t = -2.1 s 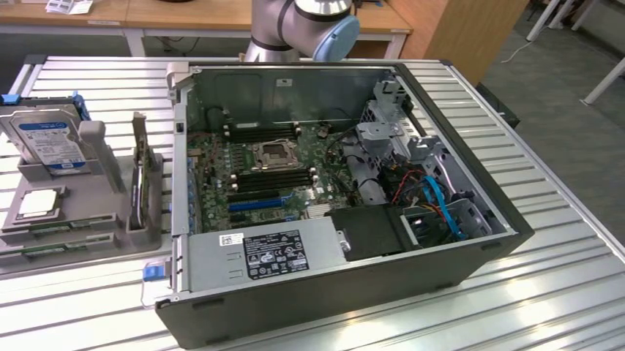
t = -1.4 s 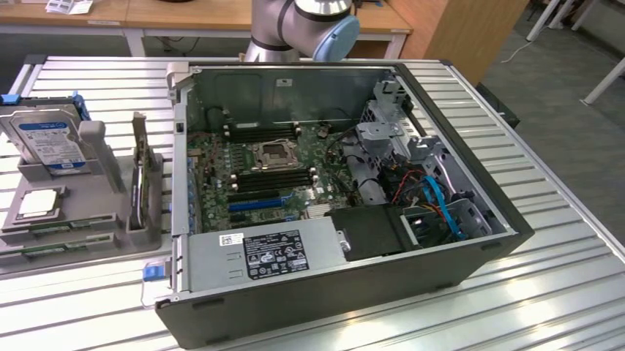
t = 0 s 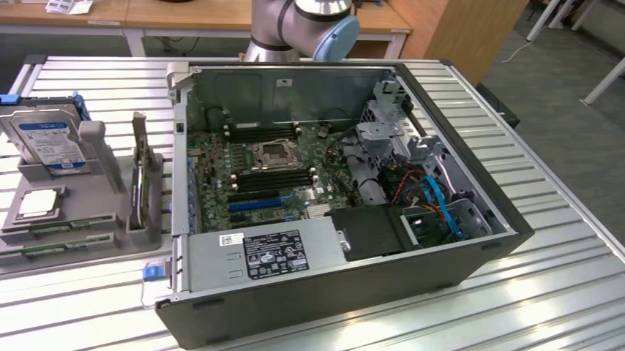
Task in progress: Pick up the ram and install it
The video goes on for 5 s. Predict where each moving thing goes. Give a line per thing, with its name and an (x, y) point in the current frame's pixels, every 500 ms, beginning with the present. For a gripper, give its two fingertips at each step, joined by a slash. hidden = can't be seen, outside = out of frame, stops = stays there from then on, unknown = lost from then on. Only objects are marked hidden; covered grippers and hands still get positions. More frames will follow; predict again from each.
black two-finger gripper: outside outside outside outside outside (9, 118)/(1, 129) (11, 123)/(3, 136) (14, 128)/(4, 143) (16, 131)/(7, 147) (18, 135)/(9, 150) (20, 138)/(11, 153)

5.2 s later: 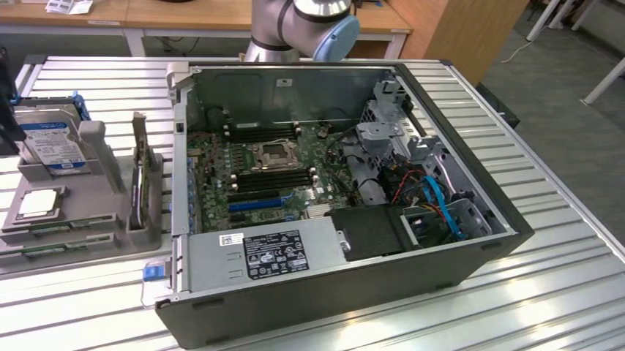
black two-finger gripper: (21, 139)/(12, 154) (25, 146)/(17, 161) (29, 151)/(20, 166) (31, 154)/(22, 169) (32, 157)/(24, 172) (33, 160)/(26, 174) (35, 163)/(28, 178) (37, 166)/(30, 181) (38, 169)/(31, 183) (40, 171)/(33, 185) (41, 173)/(34, 186)

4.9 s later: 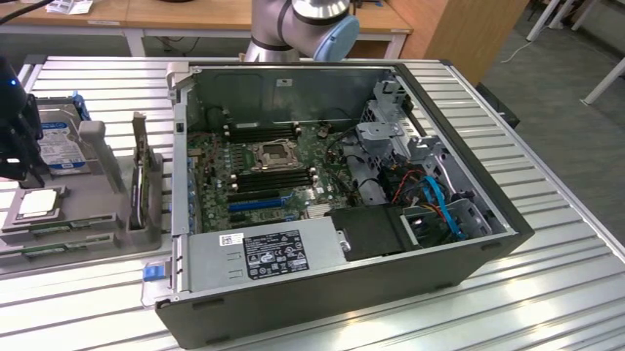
black two-finger gripper: (41, 173)/(34, 186) (41, 174)/(34, 187) (40, 176)/(34, 190) (39, 181)/(32, 195) (37, 185)/(30, 200) (35, 191)/(28, 207) (33, 198)/(26, 214) (32, 202)/(25, 218) stops

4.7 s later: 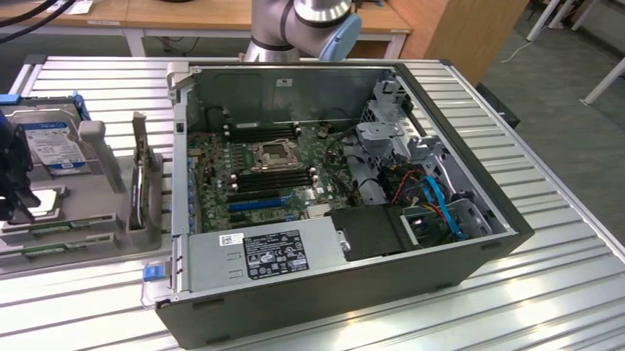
black two-finger gripper: (32, 206)/(25, 222) (33, 206)/(26, 222) (33, 206)/(26, 222) (34, 207)/(28, 224) (36, 209)/(29, 225) (37, 210)/(30, 227) (38, 212)/(31, 228) (39, 213)/(33, 230) (41, 215)/(34, 231) stops

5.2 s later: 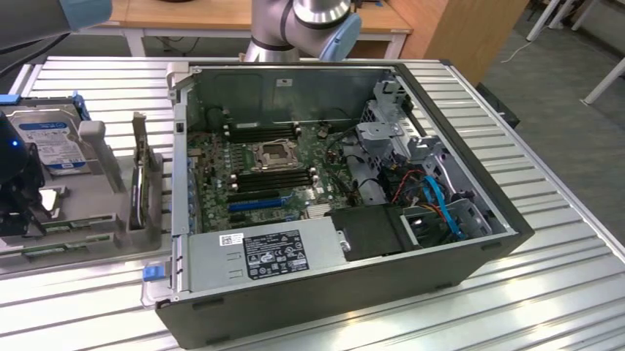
black two-finger gripper: (44, 218)/(37, 235) (44, 220)/(38, 237) (45, 222)/(38, 238) (46, 223)/(39, 240) (46, 225)/(39, 241) (47, 226)/(40, 243) (47, 228)/(41, 244) (48, 229)/(42, 245) (48, 231)/(43, 246) stops

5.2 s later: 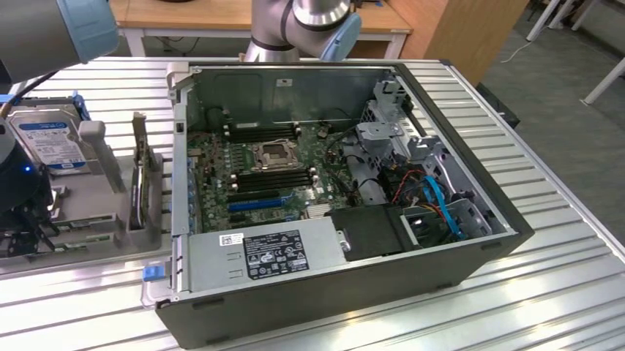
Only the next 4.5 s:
black two-finger gripper: (51, 234)/(46, 250) (52, 236)/(47, 252) (53, 237)/(48, 253) (54, 238)/(49, 253) (57, 237)/(53, 253) (62, 237)/(57, 252) (66, 236)/(62, 252) stops

